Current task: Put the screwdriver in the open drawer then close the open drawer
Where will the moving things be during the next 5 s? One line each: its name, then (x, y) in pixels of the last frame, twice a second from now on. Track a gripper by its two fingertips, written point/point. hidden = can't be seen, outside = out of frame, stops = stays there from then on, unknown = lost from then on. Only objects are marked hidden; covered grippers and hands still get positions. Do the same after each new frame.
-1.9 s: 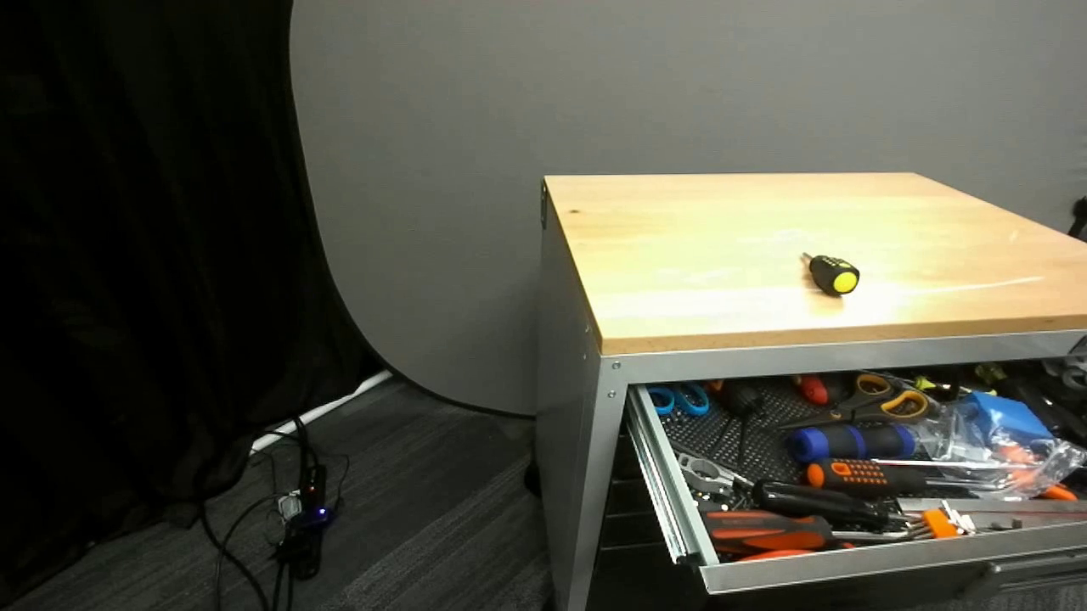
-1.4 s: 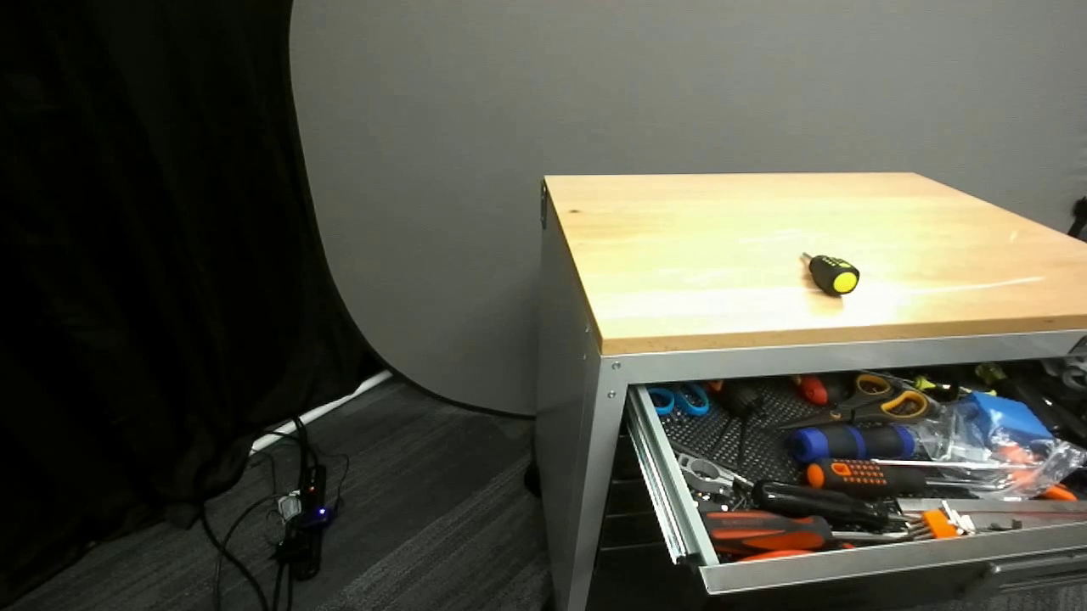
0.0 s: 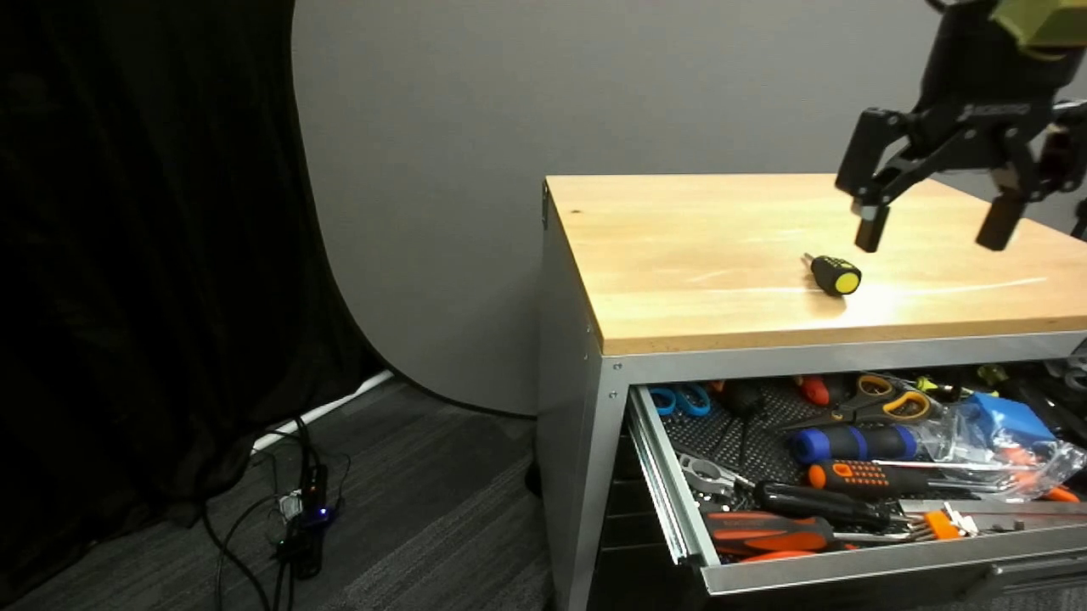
black and yellow stubby screwdriver: (831, 275) (831, 275) (831, 275) (835, 276) (858, 282) (881, 288) (994, 323) (1059, 370) (1019, 450) (978, 502) (978, 502)
gripper: (989, 248)/(872, 251) (864, 259)/(772, 261) (886, 240)/(795, 244) (868, 278)/(803, 282) (857, 285)/(823, 287) (879, 296)/(843, 298) (1013, 327)/(967, 332) outside/(1060, 401) outside/(1011, 399) outside/(1067, 414) outside

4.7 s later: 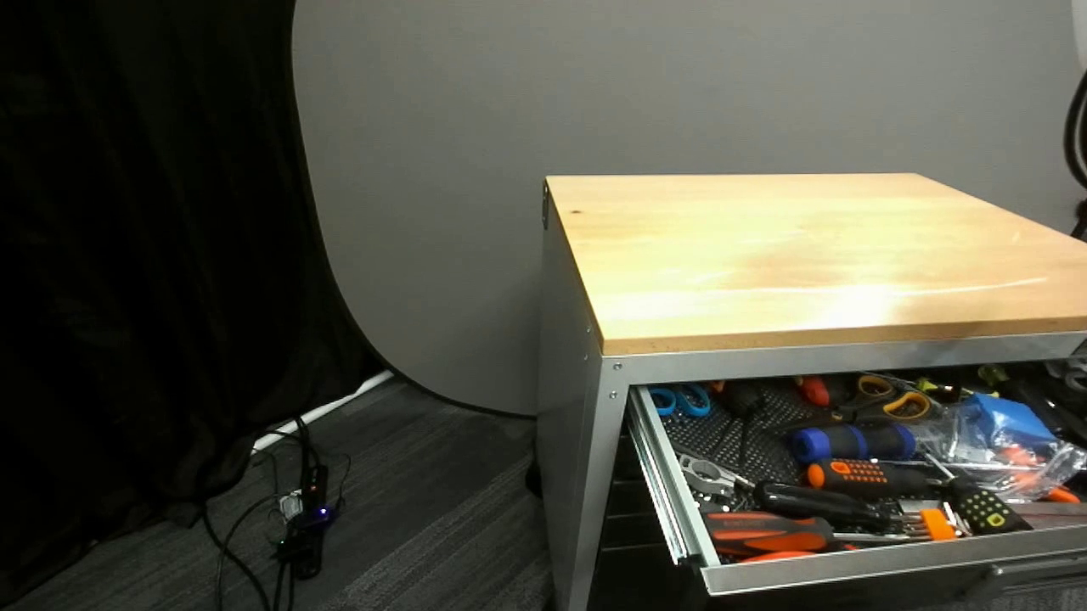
black and yellow stubby screwdriver: (978, 502) (978, 502) (976, 501) (974, 499) (944, 469) (907, 429) (885, 407) hidden hidden hidden hidden
metal tool drawer: (917, 485) (917, 485) (916, 484) (914, 482) (897, 457) (877, 428) (864, 406) (855, 391) stops
gripper: outside outside outside outside (1069, 558)/(1068, 558) (986, 509)/(985, 509) (921, 467)/(920, 467) (868, 435)/(867, 435) (832, 420)/(830, 421) (921, 405)/(867, 414) outside/(1018, 294)

